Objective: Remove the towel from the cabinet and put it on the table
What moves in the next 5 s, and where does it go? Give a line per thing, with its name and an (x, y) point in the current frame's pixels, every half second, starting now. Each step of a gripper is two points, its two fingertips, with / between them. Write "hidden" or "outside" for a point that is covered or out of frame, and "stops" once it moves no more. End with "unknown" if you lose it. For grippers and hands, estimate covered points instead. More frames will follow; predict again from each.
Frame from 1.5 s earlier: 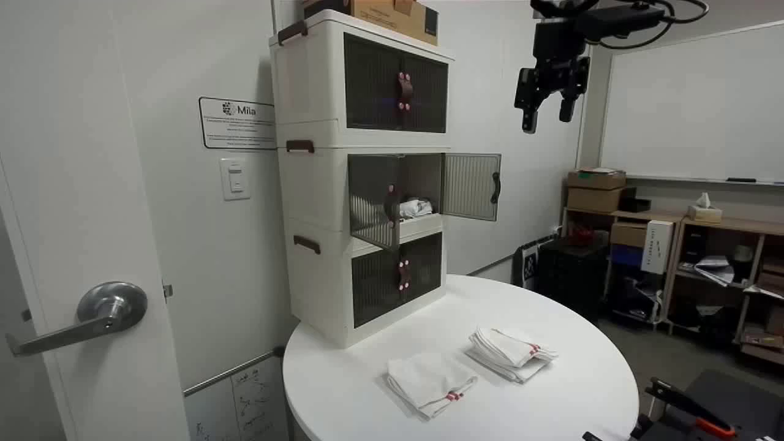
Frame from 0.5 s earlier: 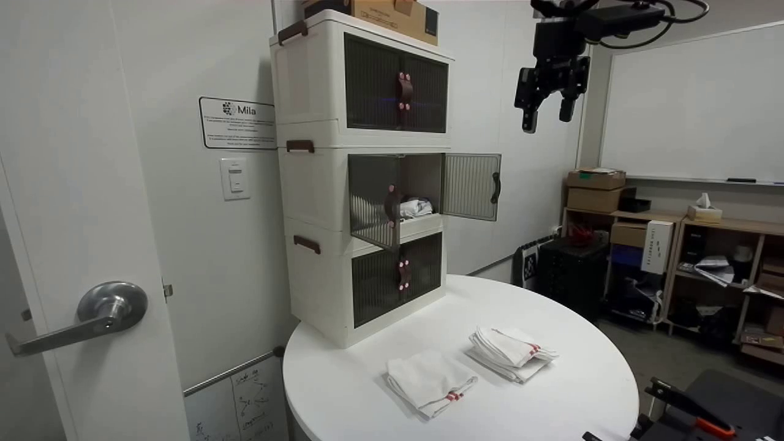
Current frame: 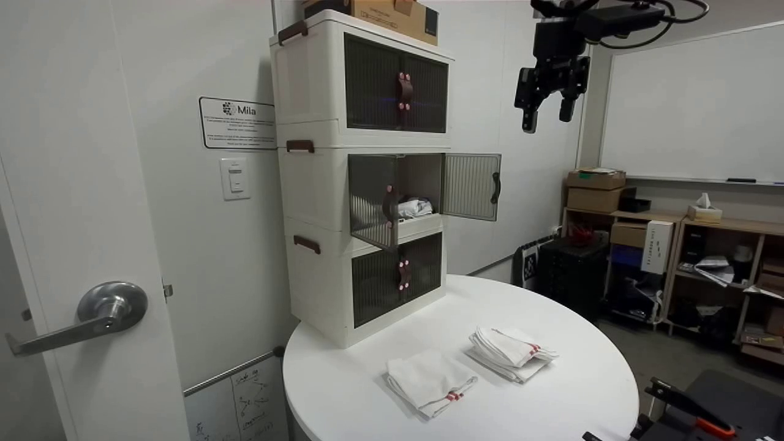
gripper: (563, 121)/(530, 132) (563, 121)/(530, 132) (547, 120)/(522, 135) (524, 142)/(506, 156) (526, 178)/(512, 184) (524, 178)/(511, 183) (522, 181)/(512, 189) (489, 182)/(482, 194) (450, 178)/(441, 191) (449, 180)/(441, 194) (441, 198)/(434, 210)

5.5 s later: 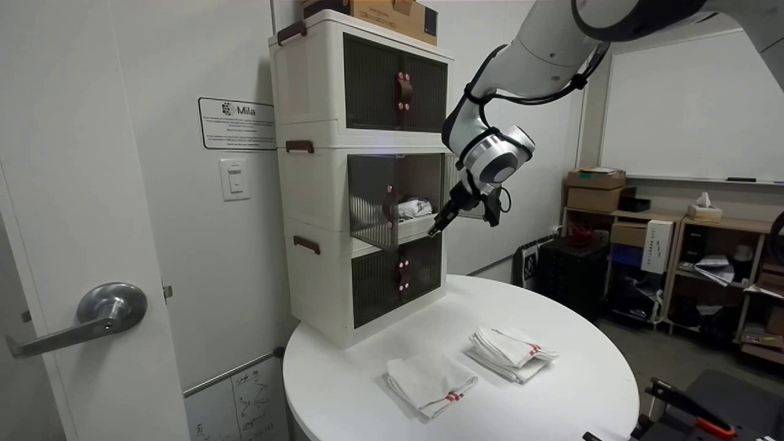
white towel with blue stripes: (409, 207) (409, 207) (409, 207) (409, 207) (409, 207) (409, 207) (407, 207) (405, 207) (407, 207) (416, 205) (443, 208)
gripper: (436, 222)/(429, 235) (434, 215)/(427, 227) (432, 216)/(424, 228) (426, 212)/(418, 223) (414, 211)/(406, 221) (385, 206)/(377, 216) (352, 200)/(344, 208) (354, 208)/(352, 210) (377, 207)/(376, 208) (408, 202)/(407, 202) (439, 180)/(439, 181)

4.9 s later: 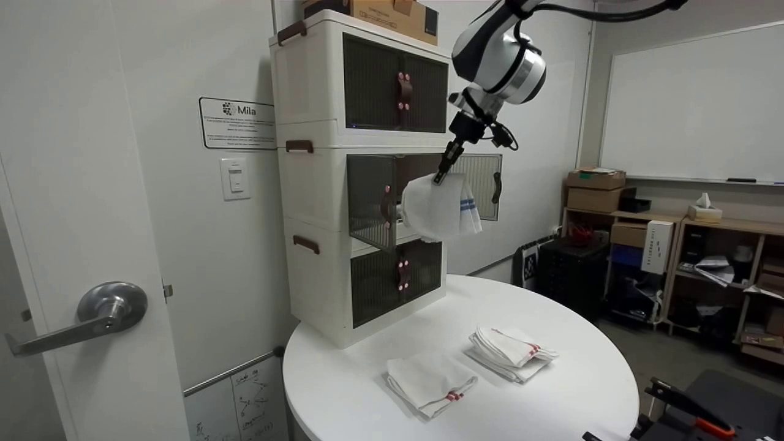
white towel with blue stripes: (440, 207) (467, 215) (494, 233) (518, 266) (534, 284) (548, 287) (562, 289) (566, 296) (551, 305) (548, 328) (548, 336)
gripper: (435, 185)/(434, 186) (468, 168)/(468, 168) (483, 208)/(482, 208) (504, 240)/(503, 241) (519, 259)/(518, 260) (534, 259)/(533, 261) (548, 257)/(546, 259) (553, 268)/(551, 270) (536, 279)/(534, 281) (521, 294)/(519, 299) (507, 293)/(497, 310)

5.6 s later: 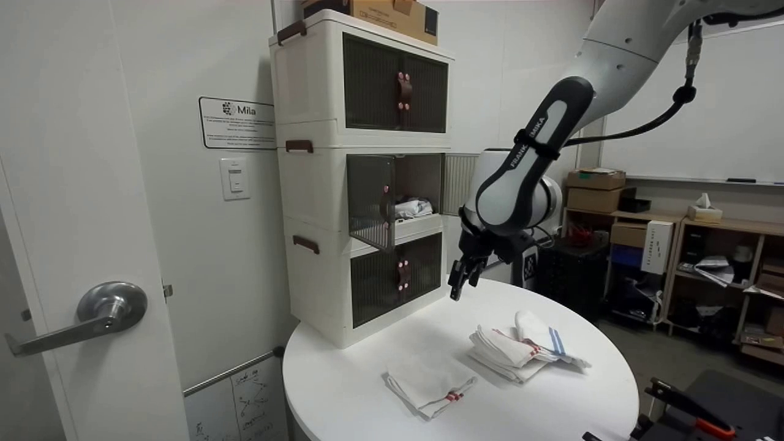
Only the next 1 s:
gripper: (471, 285)/(454, 299) (449, 265)/(422, 263) (481, 207)/(452, 197)

